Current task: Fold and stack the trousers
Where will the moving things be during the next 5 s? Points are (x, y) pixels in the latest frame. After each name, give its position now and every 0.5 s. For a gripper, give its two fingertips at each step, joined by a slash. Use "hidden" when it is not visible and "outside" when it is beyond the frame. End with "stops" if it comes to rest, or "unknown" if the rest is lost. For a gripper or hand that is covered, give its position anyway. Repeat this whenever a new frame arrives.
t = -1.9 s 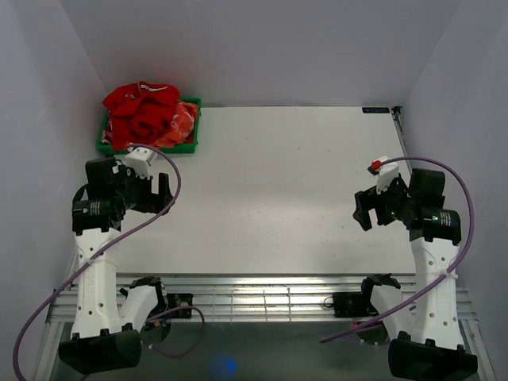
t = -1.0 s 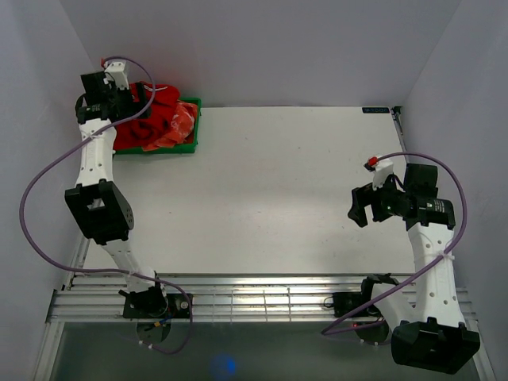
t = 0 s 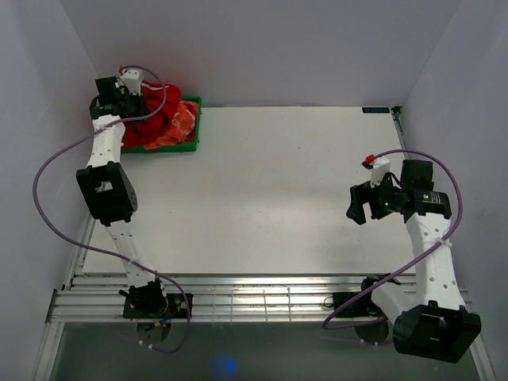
red trousers: (144, 112) (163, 100) (237, 147) (278, 192) (268, 207) (264, 213) (264, 213) (270, 173) (250, 180) stops
robot's left gripper: (144, 114)/(149, 114) (148, 100)/(148, 100) (221, 94)/(221, 94) (242, 189)/(242, 189) (220, 161)/(231, 184) (266, 248)/(252, 273) (284, 251)/(279, 257) (276, 158)/(276, 158) (241, 140)/(241, 140) (234, 145)/(234, 145) (228, 152)/(228, 152)
robot's right gripper: (347, 213)/(369, 203) (347, 206)/(368, 196) (349, 194)/(371, 185) (350, 196)/(372, 186) (332, 200)/(348, 193) (324, 201)/(339, 197) (324, 201)/(339, 197) (324, 198)/(339, 194) (304, 193)/(317, 189) (276, 183)/(288, 175) (287, 172)/(287, 172)

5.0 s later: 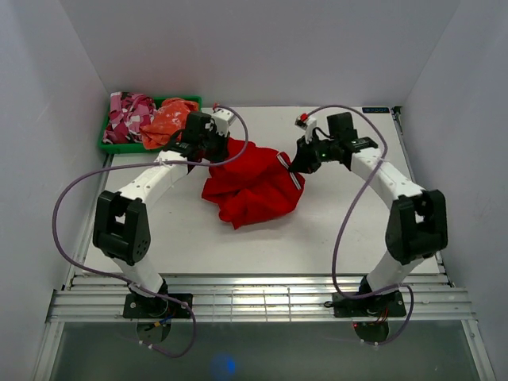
red trousers: (252, 181) (289, 171) (295, 143) (309, 127) (307, 143) (301, 169) (300, 194) (294, 203) (291, 206) (293, 201) (292, 201)
robot's left gripper: (227, 154)/(227, 154) (207, 181)/(223, 187) (216, 146)/(232, 161) (225, 165)/(238, 179) (224, 197)/(224, 197) (173, 175)/(173, 175) (167, 208)/(184, 223) (184, 167)/(200, 183) (199, 170)/(209, 185) (187, 160)/(187, 160) (174, 236)/(181, 253)
robot's right gripper: (290, 168)/(290, 168) (329, 109)/(329, 109) (347, 58)/(347, 58) (376, 26)/(376, 26) (402, 14)/(402, 14) (397, 75)/(397, 75) (411, 139)/(411, 139) (394, 154)/(394, 154) (393, 150)/(393, 150) (412, 151)/(412, 151) (422, 168)/(422, 168)

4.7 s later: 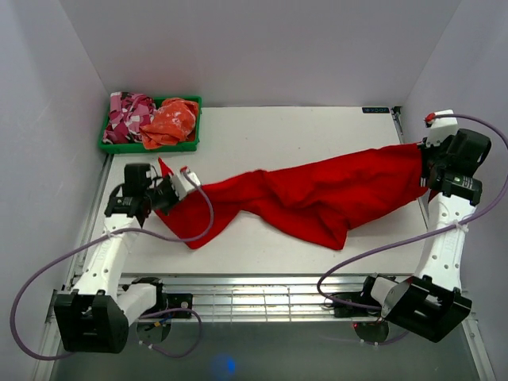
red trousers: (295, 197) (290, 205) (285, 213) (281, 217) (277, 213) (276, 209) (275, 213) stops
robot's left gripper: (181, 197)/(181, 197) (175, 212)/(183, 232) (149, 198)/(164, 207) (152, 220)/(152, 220) (117, 183)/(117, 183) (93, 180)/(93, 180) (119, 211)/(121, 213) (86, 207)/(107, 219) (117, 199)/(132, 207) (160, 181)/(168, 192) (174, 207)/(180, 220)
robot's right gripper: (428, 160)/(428, 160) (420, 170)/(420, 170) (415, 172)/(415, 172) (415, 172)/(415, 172) (421, 173)/(421, 173) (434, 173)/(434, 173) (429, 175)/(429, 175) (426, 180)/(426, 180) (423, 180)/(423, 180) stops

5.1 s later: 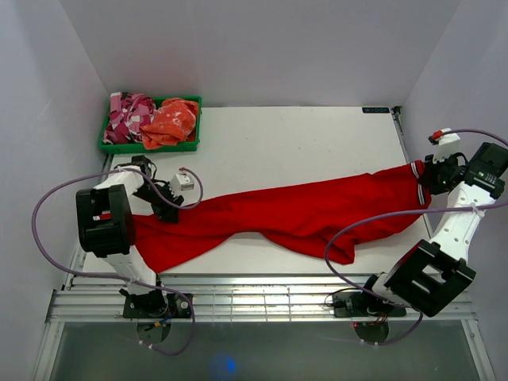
red trousers: (272, 215) (265, 203) (269, 208) (271, 213) (270, 216) (266, 214) (260, 208) (258, 201) (253, 206) (249, 206) (246, 205)
robot's left gripper: (174, 214)/(177, 221) (145, 195)/(145, 195) (145, 198)/(146, 198) (160, 213)/(163, 218) (167, 206)/(171, 213) (141, 204)/(141, 204) (138, 186)/(138, 186) (154, 171)/(157, 173) (140, 190)/(154, 204) (156, 241)/(166, 256) (157, 245)/(161, 252)
robot's right gripper: (421, 179)/(421, 179) (423, 175)/(423, 175) (430, 174)/(430, 174) (424, 182)/(424, 182) (423, 183)/(423, 183) (425, 181)/(425, 181) (429, 174)/(429, 174) (396, 157)/(399, 156) (407, 173)/(431, 165) (386, 219)/(405, 210) (386, 209)/(394, 205)

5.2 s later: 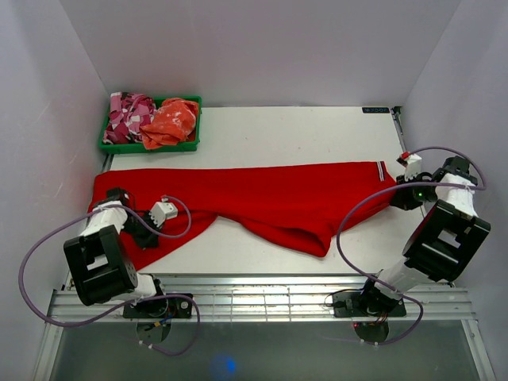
red trousers: (245, 205) (247, 205) (244, 204) (237, 202) (233, 200) (233, 198) (234, 197) (236, 196) (247, 191) (246, 186) (239, 183)
robot's left gripper: (157, 245)/(157, 245) (143, 211)/(143, 211) (159, 240)/(167, 252) (161, 243)/(168, 256) (161, 242)/(161, 242) (159, 234)/(170, 253) (162, 231)/(165, 234) (165, 229)/(165, 229) (152, 196)/(152, 196) (149, 206)/(149, 206) (142, 180)/(157, 192)
robot's right gripper: (390, 203)/(390, 202) (421, 174)/(421, 174) (377, 214)/(394, 208) (371, 204)/(377, 202) (383, 184)/(383, 184) (374, 198)/(391, 193) (363, 199)/(378, 194) (372, 190)/(373, 190) (404, 168)/(406, 167) (384, 175)/(385, 175) (379, 170)/(381, 170)

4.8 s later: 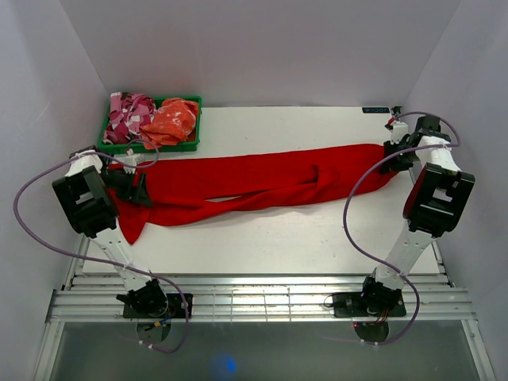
red trousers: (245, 183) (233, 183) (226, 186) (220, 187) (219, 190) (215, 195) (210, 190) (208, 188) (207, 187) (206, 186) (214, 183)
robot's left gripper: (141, 203)/(152, 205) (217, 169)/(224, 193) (301, 208)/(298, 233) (308, 193)/(309, 205) (305, 199)/(305, 199) (305, 196)/(305, 196) (283, 177)/(283, 177) (280, 179)/(280, 179) (278, 177)/(278, 177) (278, 168)/(278, 168) (277, 169)/(277, 167)
robot's right gripper: (382, 172)/(384, 172) (371, 167)/(373, 167) (358, 164)/(359, 164) (355, 168)/(356, 168) (349, 168)/(362, 173) (354, 170)/(368, 175) (361, 173)/(372, 172) (354, 182)/(364, 174) (339, 197)/(347, 185) (330, 184)/(336, 177) (347, 160)/(347, 160)

